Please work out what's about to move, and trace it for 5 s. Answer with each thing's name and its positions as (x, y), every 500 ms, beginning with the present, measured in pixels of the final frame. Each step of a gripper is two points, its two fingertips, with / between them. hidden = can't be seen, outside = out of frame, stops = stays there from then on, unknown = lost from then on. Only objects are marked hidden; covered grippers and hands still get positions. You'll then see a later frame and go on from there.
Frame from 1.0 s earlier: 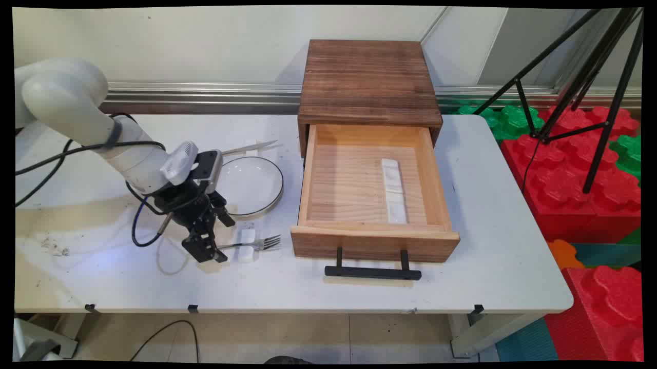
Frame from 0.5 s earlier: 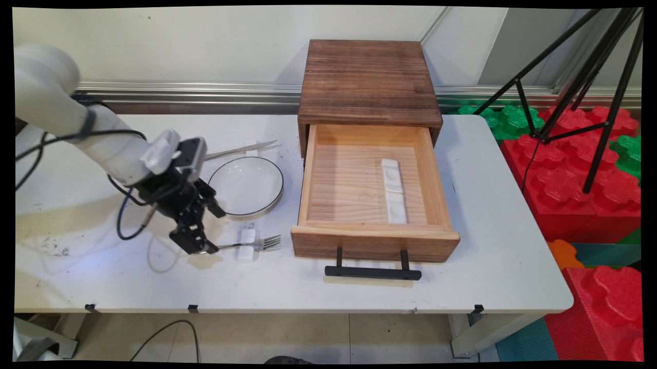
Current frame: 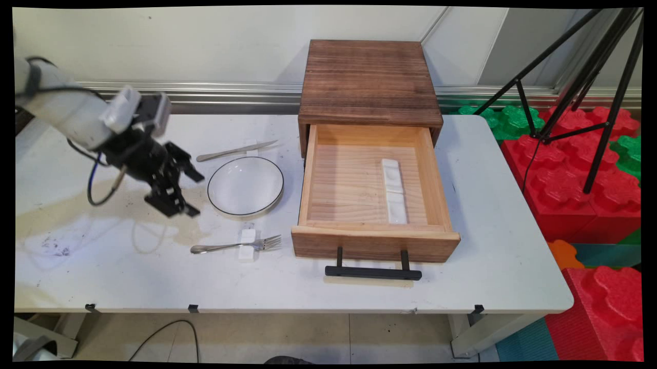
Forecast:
silver table knife: (237, 151) (237, 151) (237, 151) (237, 151) (237, 151) (237, 151) (237, 151) (237, 151) (234, 148) (227, 138) (220, 115)
black robot gripper: (196, 213)/(201, 179) (201, 171)/(202, 139) (210, 147)/(209, 118) (222, 145)/(221, 118) (232, 151)/(232, 125) (236, 155)/(237, 130) (240, 156)/(241, 137) (241, 155)/(242, 147) (238, 152)/(239, 145) (230, 142)/(231, 135) (224, 119)/(225, 112)

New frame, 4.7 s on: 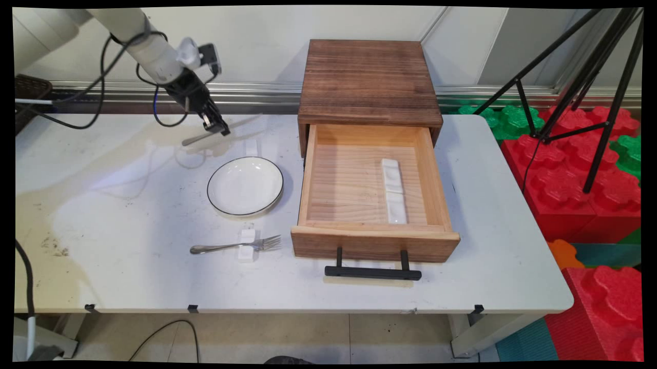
silver table knife: (222, 130) (219, 102) (228, 76) (261, 67) (298, 76) (331, 95) (363, 113) (370, 133) (371, 145) (371, 156) (371, 163)
black robot gripper: (225, 134)/(226, 127) (223, 106)/(224, 99) (233, 81)/(235, 74) (265, 73)/(267, 66) (301, 84)/(303, 77) (333, 103)/(335, 95) (362, 121)/(364, 114) (370, 140)/(371, 133) (371, 152)/(372, 145) (371, 163)/(372, 156) (371, 170)/(372, 163)

